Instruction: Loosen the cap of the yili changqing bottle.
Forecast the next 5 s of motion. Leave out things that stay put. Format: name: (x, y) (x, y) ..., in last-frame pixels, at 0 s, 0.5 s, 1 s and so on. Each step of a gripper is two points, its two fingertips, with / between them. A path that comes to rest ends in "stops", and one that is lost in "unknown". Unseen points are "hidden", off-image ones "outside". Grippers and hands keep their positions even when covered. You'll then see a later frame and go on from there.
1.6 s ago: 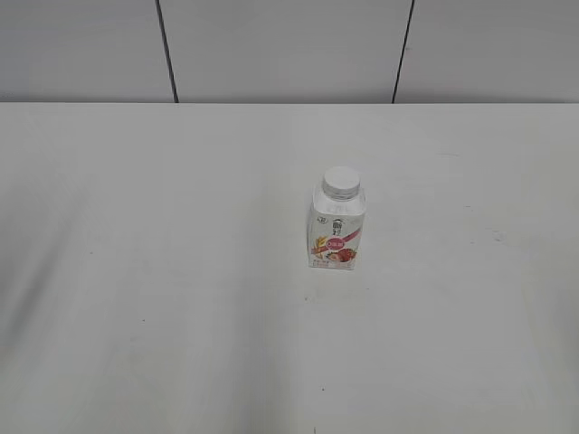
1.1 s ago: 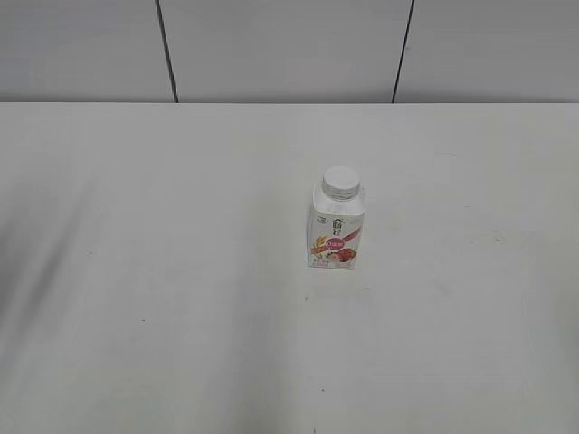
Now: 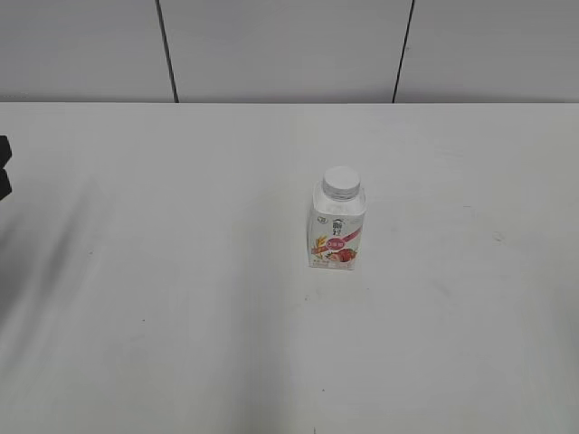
robot's left gripper: outside/(0, 140) outside/(1, 132) outside/(36, 139) (30, 129)/(70, 138) (119, 149)/(148, 163) (181, 178)/(197, 200) (219, 192)/(232, 221) (268, 192)/(278, 224) (317, 201)/(326, 234) (331, 203)/(340, 234) (340, 202)/(349, 234)

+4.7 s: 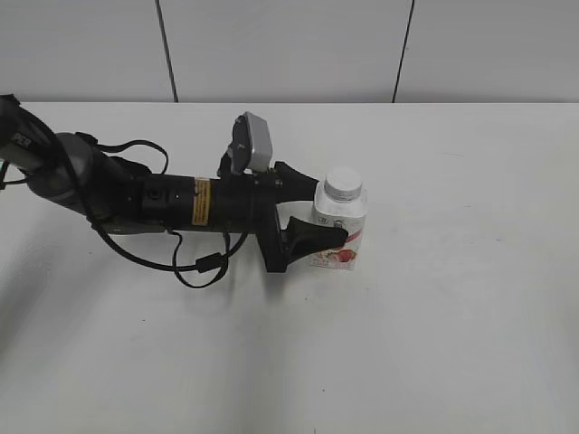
white yogurt bottle: (338, 227) (338, 227) (338, 228) (338, 228) (338, 228) (339, 230) (340, 238) (340, 254) (341, 269) (341, 277) (341, 278)
white bottle cap: (344, 183) (343, 183) (342, 184) (342, 184) (342, 184) (343, 186) (344, 193) (346, 208) (348, 223) (349, 229) (349, 231)
robot's left gripper: (336, 204)/(346, 236) (340, 202)/(349, 234) (336, 208)/(344, 233) (336, 208)/(344, 233) (336, 208)/(344, 232) (336, 209)/(344, 234) (337, 212)/(345, 237) (341, 229)/(345, 255) (342, 244)/(342, 273) (342, 259)/(338, 289) (343, 254)/(340, 283)
robot's right gripper: outside outside outside outside outside outside outside (574, 140)/outside (417, 158)/(451, 145) (361, 200)/(387, 178) (342, 214)/(374, 194)

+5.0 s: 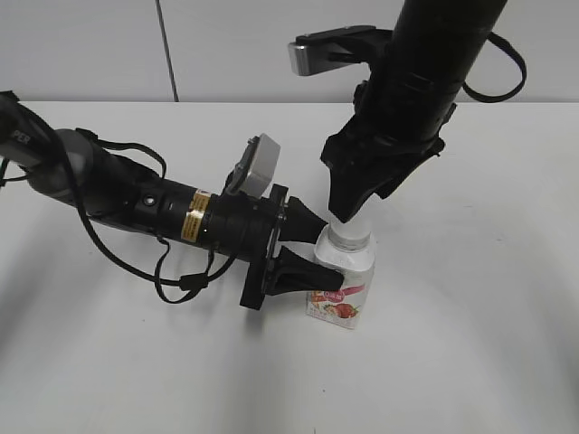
white yogurt bottle: (341, 278) (345, 265) (345, 259) (345, 255) (345, 251) (342, 250) (337, 248) stops
white bottle cap: (349, 231) (353, 218) (352, 212) (352, 210) (352, 207) (349, 207) (344, 205) (340, 203) stops
robot's left gripper: (343, 254)/(340, 283) (342, 241)/(343, 269) (342, 236)/(344, 263) (341, 229)/(344, 257) (341, 228)/(344, 256) (337, 226)/(340, 253) (332, 226)/(333, 254) stops
robot's right gripper: (342, 214)/(374, 194) (326, 219)/(364, 206) (327, 205)/(368, 193) (326, 213)/(366, 202) (328, 215)/(367, 203) (334, 217)/(365, 207) (342, 224)/(348, 198) (342, 225)/(345, 192) (327, 201)/(343, 166) (313, 170)/(362, 167) (313, 194)/(361, 190)

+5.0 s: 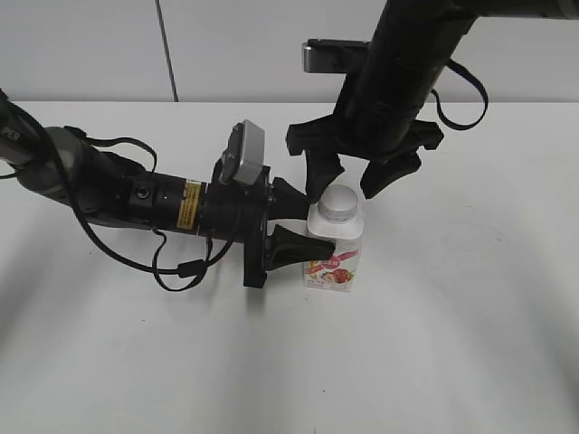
white bottle cap: (338, 202) (339, 202) (340, 202) (340, 202) (339, 201) (338, 201) (338, 200) (338, 200) (337, 199) (336, 194) (342, 168)
robot's right gripper: (313, 197)/(361, 192) (315, 206)/(356, 201) (327, 212)/(352, 197) (340, 218)/(339, 190) (343, 217)/(343, 176) (317, 181)/(362, 169) (316, 199)/(363, 197) (318, 203)/(352, 202) (326, 213)/(343, 192) (337, 212)/(329, 183) (344, 191)/(339, 161)

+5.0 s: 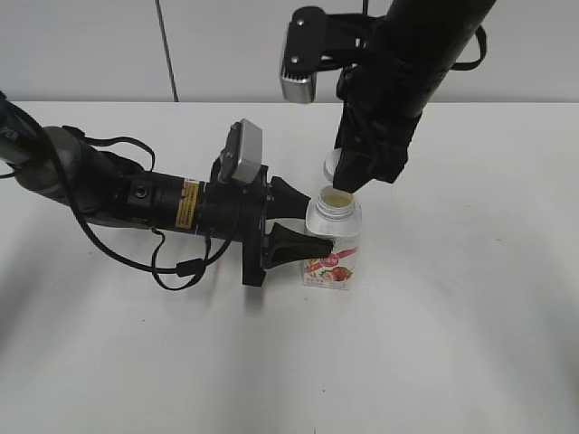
white bottle cap: (343, 165) (403, 167) (440, 177) (457, 194) (447, 220) (436, 246) (432, 256) stops
robot's left gripper: (329, 224)/(331, 250) (329, 224)/(331, 250) (329, 224)/(331, 250) (329, 223)/(331, 249) (329, 223)/(331, 248) (329, 223)/(331, 248) (312, 223)/(315, 257) (257, 197)/(260, 229) (174, 118)/(201, 138) (77, 98)/(119, 115) (20, 128)/(70, 140)
robot's right gripper: (344, 187)/(341, 157) (381, 174)/(409, 157) (454, 153)/(487, 145) (435, 209)/(467, 207) (422, 248)/(453, 248) (413, 247)/(461, 247) (409, 230)/(456, 231) (411, 224)/(458, 225) (420, 183)/(470, 183) (431, 184)/(482, 184) (445, 177)/(499, 175)

